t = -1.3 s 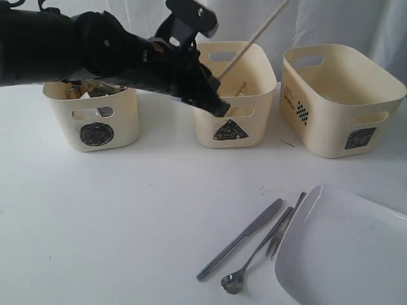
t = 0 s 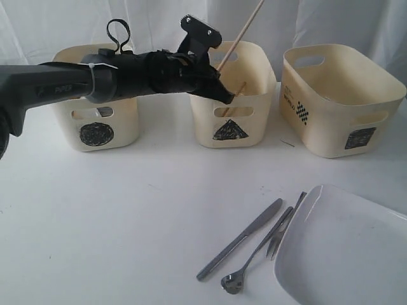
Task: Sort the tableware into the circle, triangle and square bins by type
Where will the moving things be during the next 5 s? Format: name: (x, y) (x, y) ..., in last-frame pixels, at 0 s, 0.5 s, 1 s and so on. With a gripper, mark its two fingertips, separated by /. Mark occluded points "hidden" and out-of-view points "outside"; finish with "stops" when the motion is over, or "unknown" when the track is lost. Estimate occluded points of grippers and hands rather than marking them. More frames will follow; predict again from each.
wooden chopstick: (238, 39) (236, 61) (234, 83) (231, 105) stops
robot's left gripper: (221, 75)/(226, 78) (217, 74)/(232, 82) (217, 76)/(233, 84) (209, 81)/(225, 89) (199, 167)/(215, 175) (217, 206)/(237, 224) (211, 229)/(232, 247) (211, 230)/(231, 251) (224, 233)/(243, 256) (223, 238)/(237, 256) (219, 237)/(233, 258)

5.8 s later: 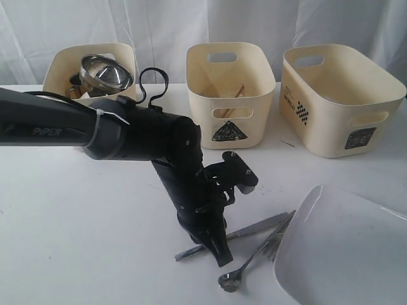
metal table knife: (235, 235) (235, 223) (235, 223) (235, 223) (235, 223) (234, 223) (238, 201) (260, 107) (263, 62) (247, 74) (234, 111)
robot's left gripper: (214, 241)/(219, 250) (228, 195)/(230, 198) (217, 197)/(232, 219) (213, 216)/(229, 240) (213, 222)/(227, 246) (215, 231)/(220, 240) (215, 208)/(220, 217) (250, 112)/(257, 120) (248, 46)/(257, 52) (227, 52)/(243, 63) (206, 77)/(224, 89)

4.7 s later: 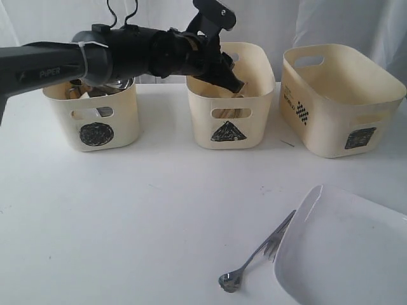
long metal spoon: (253, 255) (253, 255) (253, 255) (253, 255) (253, 255) (253, 255) (253, 255) (252, 255) (247, 246) (251, 163) (252, 56)
robot's left gripper: (223, 57)/(241, 69) (201, 88)/(220, 99) (212, 198)/(231, 216) (244, 208)/(271, 237) (243, 226)/(272, 254) (241, 241)/(270, 268) (240, 243)/(267, 270) (242, 250)/(261, 268) (244, 258)/(248, 263) (225, 187)/(229, 192) (252, 44)/(257, 47)

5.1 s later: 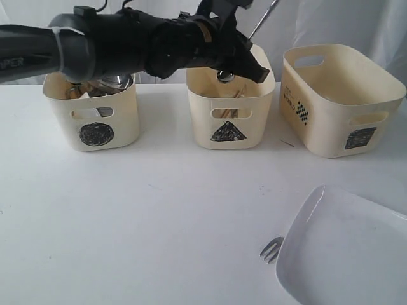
long metal spoon: (249, 40) (244, 49) (233, 112) stops
robot's left gripper: (254, 46)/(259, 49) (244, 58)/(248, 61) (235, 31)/(261, 47) (226, 45)/(228, 46) (191, 74)/(193, 75) (114, 92)/(116, 94) (3, 164)/(5, 166) outside outside/(2, 177) outside outside

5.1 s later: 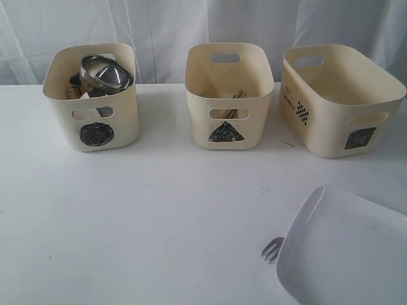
robot's right gripper: outside outside outside outside outside outside outside (315, 149)/(315, 149) (288, 183)/(288, 183) (285, 206)/(286, 206) (331, 218)/(331, 218)

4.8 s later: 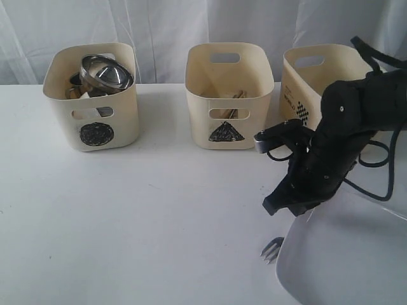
white square plate: (354, 255) (354, 255) (354, 255) (354, 255) (356, 252) (361, 247) (368, 241) stops
robot's right gripper: (295, 213)/(295, 213) (383, 227)/(383, 227) (390, 222)/(390, 222) (384, 233)/(384, 233) (397, 230)/(397, 230) outside outside outside (354, 172)/(355, 171) (283, 234)/(277, 197) (275, 255)/(267, 207)

